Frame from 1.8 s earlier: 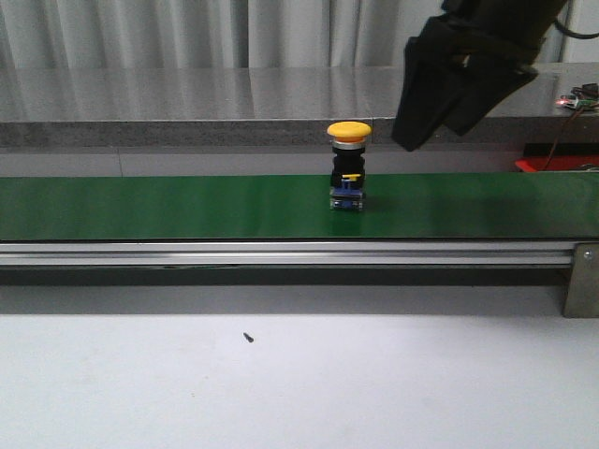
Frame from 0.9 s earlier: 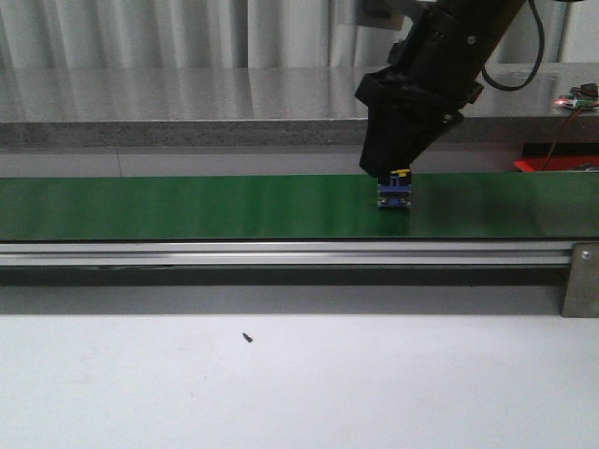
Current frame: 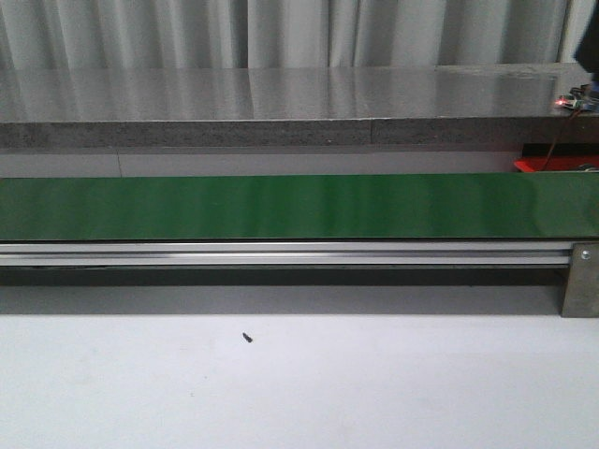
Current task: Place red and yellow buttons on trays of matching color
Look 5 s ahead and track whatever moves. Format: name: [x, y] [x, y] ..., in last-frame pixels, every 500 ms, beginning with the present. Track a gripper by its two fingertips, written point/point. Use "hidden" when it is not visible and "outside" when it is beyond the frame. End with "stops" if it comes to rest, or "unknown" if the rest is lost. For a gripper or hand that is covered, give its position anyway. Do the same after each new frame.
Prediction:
robot's right gripper: [588, 66]/outside outside outside outside outside outside outside outside stops

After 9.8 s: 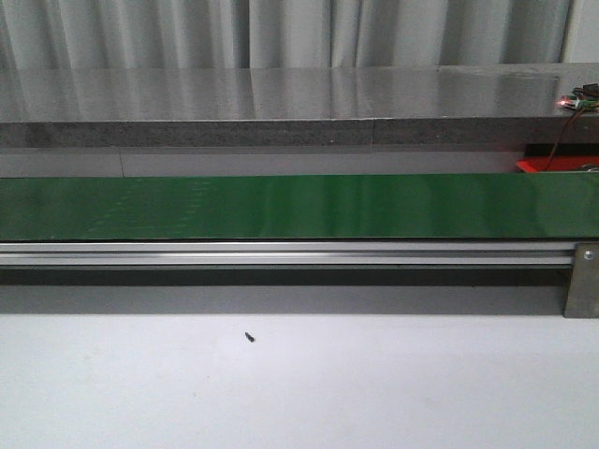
yellow push button: hidden hidden hidden hidden hidden [0, 202] [4, 188] [25, 178] [55, 178] [86, 177] [116, 177]

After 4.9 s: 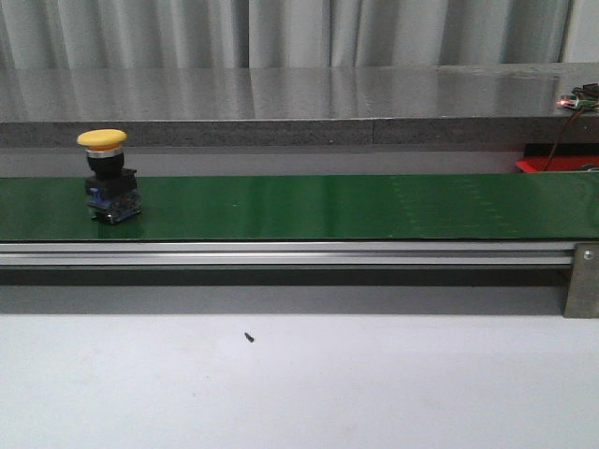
yellow push button: [109, 177] [142, 177] [174, 177] [209, 177] [243, 176] [276, 176] [308, 176] [339, 176] [401, 140] [508, 49] hidden
yellow push button: hidden hidden hidden hidden [6, 177] [23, 171] [51, 170] [83, 170] [116, 170] [151, 170] [186, 169]
robot's right gripper: outside outside outside outside outside [523, 28]/[576, 29] [377, 125]/[430, 112] [337, 170]/[384, 153] [339, 168]/[365, 158] [485, 41]/[517, 38] outside

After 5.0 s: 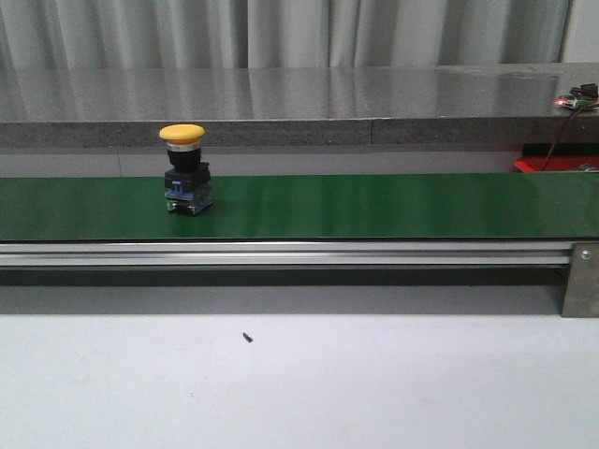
yellow push button: [186, 169] [221, 169] [254, 169] [287, 169] [321, 168] [357, 168] [393, 168] [418, 167] [441, 167] hidden hidden
robot's right gripper: outside outside outside outside outside outside [489, 190]/[528, 167] [440, 186]/[474, 169] [434, 194]/[457, 183] [506, 114]/[536, 110] outside

